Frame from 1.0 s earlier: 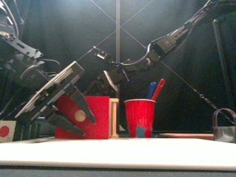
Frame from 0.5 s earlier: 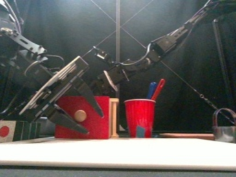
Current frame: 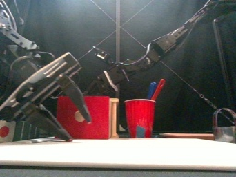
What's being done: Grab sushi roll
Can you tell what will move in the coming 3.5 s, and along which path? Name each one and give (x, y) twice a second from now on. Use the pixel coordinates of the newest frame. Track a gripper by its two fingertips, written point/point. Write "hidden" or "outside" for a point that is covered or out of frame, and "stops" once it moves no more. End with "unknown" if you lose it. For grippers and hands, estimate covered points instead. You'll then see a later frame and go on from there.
left gripper: (90, 123)/(71, 140) (71, 72)/(58, 91) (60, 77)/(49, 92) (50, 83)/(40, 93) (39, 89)/(30, 95) (34, 91)/(20, 98) (55, 76)/(41, 87) (64, 49)/(59, 66)
right gripper: (79, 100)/(80, 101) (79, 99)/(80, 100) (86, 83)/(88, 85) (94, 68)/(95, 69) (103, 55)/(104, 57) (116, 54)/(117, 55) (123, 50)/(125, 52) (144, 41)/(145, 43)

